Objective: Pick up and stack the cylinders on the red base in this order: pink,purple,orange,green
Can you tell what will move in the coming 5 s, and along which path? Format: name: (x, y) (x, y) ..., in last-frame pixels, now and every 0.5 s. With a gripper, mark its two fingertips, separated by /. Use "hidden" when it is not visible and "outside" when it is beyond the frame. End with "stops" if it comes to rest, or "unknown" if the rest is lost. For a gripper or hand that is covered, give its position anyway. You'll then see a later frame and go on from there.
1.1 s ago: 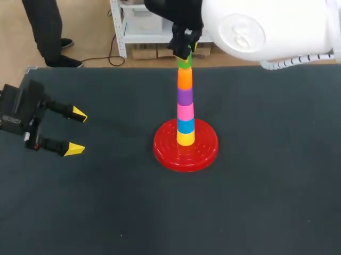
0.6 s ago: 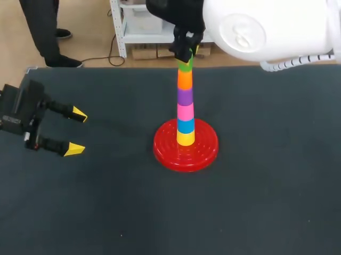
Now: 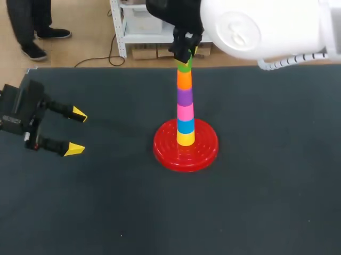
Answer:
green cylinder: (184, 59) (186, 58) (185, 56) (185, 55) (185, 56) (186, 59) (185, 58) (184, 58) (184, 54) stops
robot's right gripper: (185, 63)/(190, 54) (186, 61)/(191, 53) (185, 60)/(190, 52) (184, 57)/(189, 49) (185, 58)/(190, 50) (187, 62)/(192, 55) (187, 61)/(192, 54) (186, 61)/(191, 54) (185, 57)/(190, 49) (186, 55)/(190, 47) (187, 51)/(191, 43)

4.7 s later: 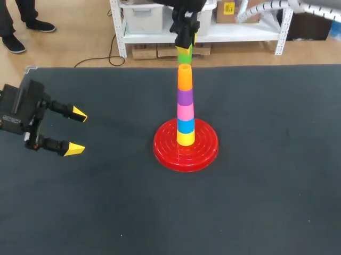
green cylinder: (185, 51) (184, 52) (183, 58) (185, 59) stops
robot's right gripper: (186, 52)/(190, 45) (185, 53)/(189, 46) (184, 59)/(188, 52) (186, 61)/(190, 53) (184, 58)/(188, 51) (186, 59)/(190, 53) (187, 62)/(191, 56) (186, 61)/(190, 55) (186, 60)/(190, 54) (179, 67)/(193, 45) (184, 59)/(201, 36)

